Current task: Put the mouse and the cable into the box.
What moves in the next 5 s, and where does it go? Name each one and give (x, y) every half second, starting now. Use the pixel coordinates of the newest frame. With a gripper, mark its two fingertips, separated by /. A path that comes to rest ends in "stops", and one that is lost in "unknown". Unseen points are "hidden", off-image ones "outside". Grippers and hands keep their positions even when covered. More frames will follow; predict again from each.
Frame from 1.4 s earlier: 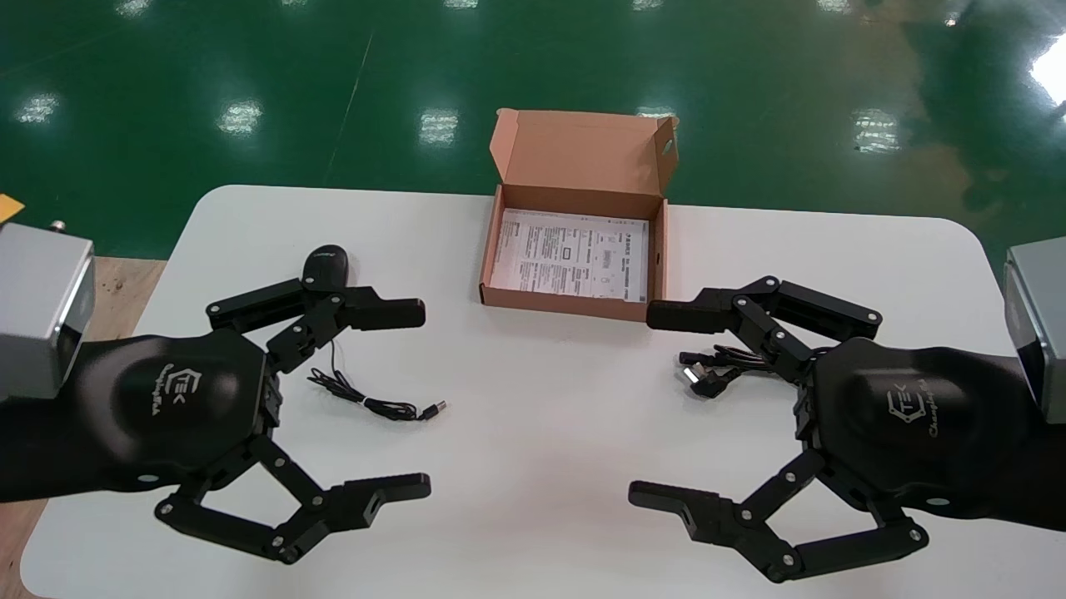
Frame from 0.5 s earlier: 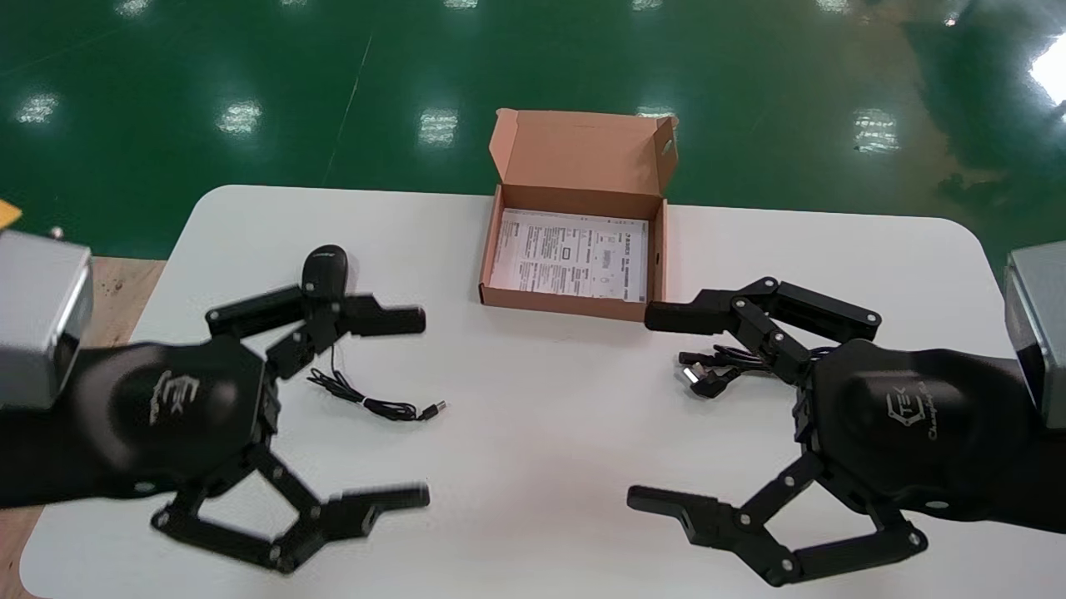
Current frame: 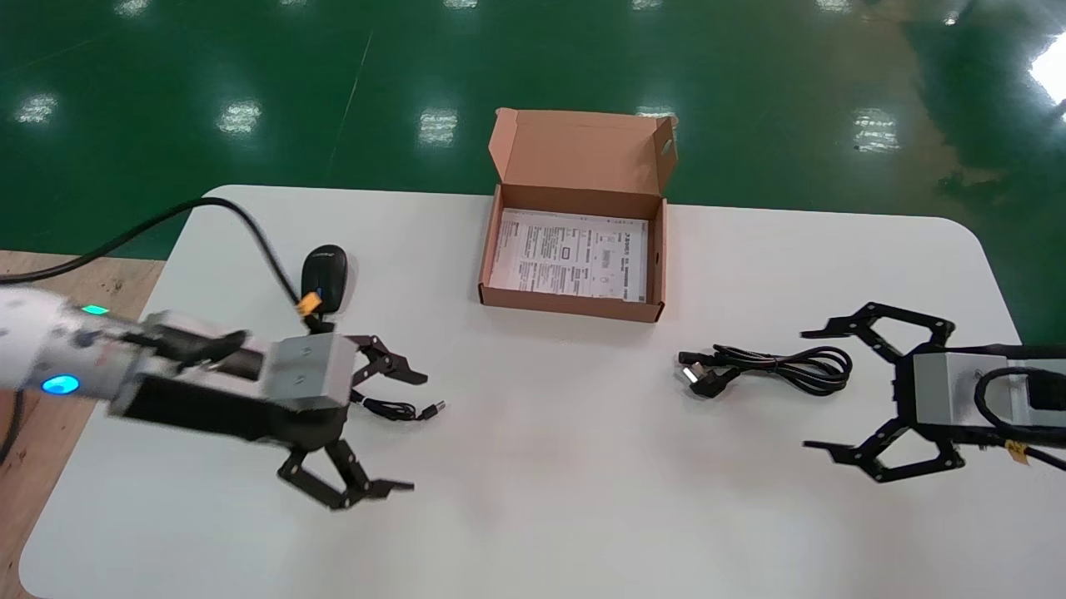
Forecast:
black wired mouse: (327, 283) (327, 283) (327, 283) (327, 283) (327, 283) (325, 280) (318, 267) (320, 147) hidden (368, 23) (448, 98)
black power cable: (766, 369) (766, 369) (766, 369) (766, 369) (766, 369) (766, 364) (767, 334) (688, 225) (576, 188) (560, 243) (578, 253)
robot's left gripper: (403, 472)/(416, 390) (370, 438)/(387, 371) (359, 433)/(377, 369) (356, 431)/(374, 369) (362, 426)/(376, 376) (370, 414)/(378, 388) (367, 354)/(369, 346) (333, 69)/(330, 62) outside outside (499, 5)/outside
robot's right gripper: (799, 416)/(801, 334) (812, 394)/(812, 324) (790, 388)/(792, 323) (778, 392)/(782, 330) (776, 386)/(778, 336) (772, 372)/(773, 349) (771, 345)/(771, 337) (698, 199)/(699, 192) (594, 187)/(594, 180) (572, 226)/(572, 220) (616, 203)/(619, 187)

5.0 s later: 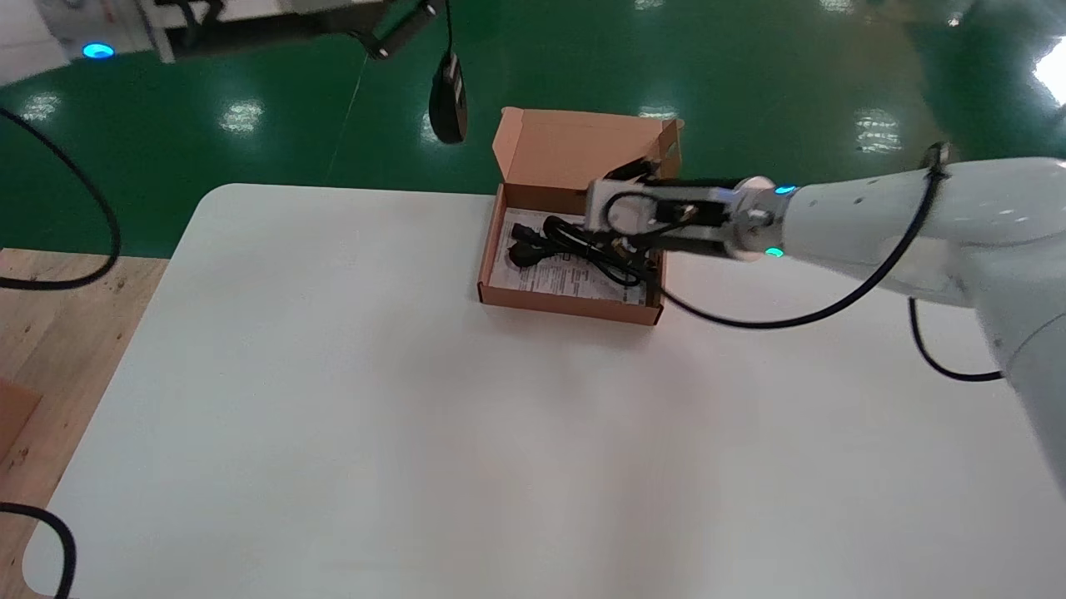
black wired mouse: (448, 98) (501, 147) (554, 197) (586, 228) stops
robot's left gripper: (499, 5)/outside (578, 149)/(577, 143) (553, 220)/(551, 216) (547, 236)/(543, 229) (541, 232)/(527, 209) (516, 243)/(487, 194) (474, 296)/(445, 215) (424, 438)/(415, 312) (404, 508)/(406, 360) (409, 488)/(408, 346) (411, 483)/(409, 343)
robot's right gripper: (616, 203)/(619, 187) (783, 181)/(798, 138) (865, 213)/(892, 147) (862, 220)/(893, 147) (803, 218)/(840, 145) (744, 237)/(783, 160) (693, 300)/(725, 210) (659, 437)/(672, 310) (656, 476)/(664, 335) (657, 466)/(667, 329) (657, 464)/(667, 328)

